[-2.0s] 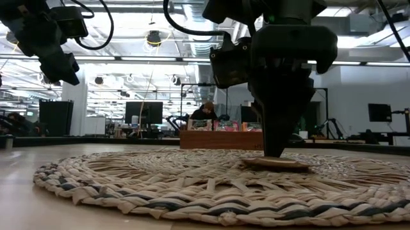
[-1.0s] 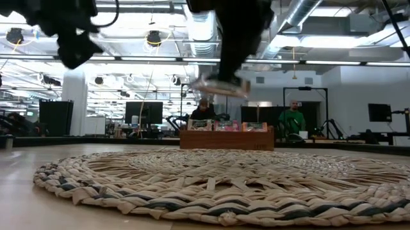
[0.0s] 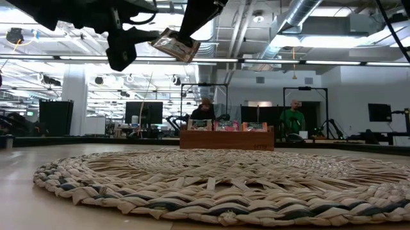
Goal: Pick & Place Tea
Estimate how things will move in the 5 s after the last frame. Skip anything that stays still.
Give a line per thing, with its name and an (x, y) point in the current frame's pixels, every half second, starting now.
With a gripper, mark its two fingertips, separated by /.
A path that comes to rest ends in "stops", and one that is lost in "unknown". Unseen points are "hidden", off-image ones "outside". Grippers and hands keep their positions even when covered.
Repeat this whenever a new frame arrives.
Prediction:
beige tea packet: (176, 45) (174, 44) (174, 44) (172, 43) (186, 56) (199, 69) (207, 86) (202, 109) (200, 117) (198, 122) (198, 122)
robot's left gripper: (161, 34)/(159, 12) (175, 40)/(177, 21) (174, 38)/(175, 26) (174, 32)/(174, 32) (176, 37)/(176, 37) (188, 44)/(188, 44) (208, 79)/(208, 79) (200, 97)/(200, 97) (195, 108)/(195, 108) (196, 113)/(196, 113) (196, 111)/(196, 111)
robot's right gripper: (184, 38)/(184, 38) (182, 37)/(182, 37) (182, 36)/(182, 36) (180, 35)/(180, 35) (192, 34)/(194, 37) (258, 42)/(257, 42) (310, 53)/(307, 53) (312, 37)/(311, 42) (313, 54)/(312, 56) (326, 36)/(324, 42) (328, 37)/(327, 43)

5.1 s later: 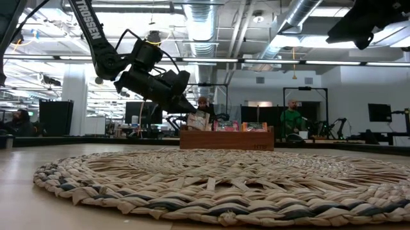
beige tea packet: (198, 121) (197, 122) (199, 121) (200, 127) (200, 131) stops
robot's left gripper: (196, 111)/(196, 111) (196, 112)/(196, 112) (197, 109)/(197, 109) (196, 110)/(199, 108) (192, 88)/(195, 84) (162, 32)/(161, 25) (142, 40)/(140, 32) (139, 43)/(137, 35) (118, 41)/(114, 33) (121, 69)/(121, 65) (120, 67)/(120, 62)
robot's right gripper: (328, 37)/(327, 43) (329, 28)/(327, 35) (328, 27)/(326, 34) (328, 26)/(326, 33) (331, 33)/(329, 40) (346, 4)/(342, 14) (352, 1)/(344, 13) outside/(349, 5) (355, 7)/(345, 19) (330, 46)/(326, 54) (327, 50)/(324, 57)

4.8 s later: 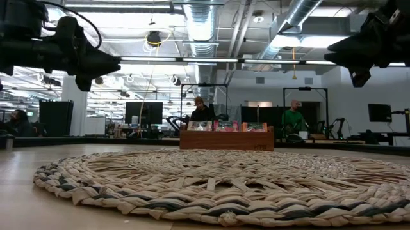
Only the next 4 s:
robot's left gripper: (121, 68)/(121, 63) (120, 67)/(120, 62) (119, 79)/(119, 73) (115, 91)/(116, 85) stops

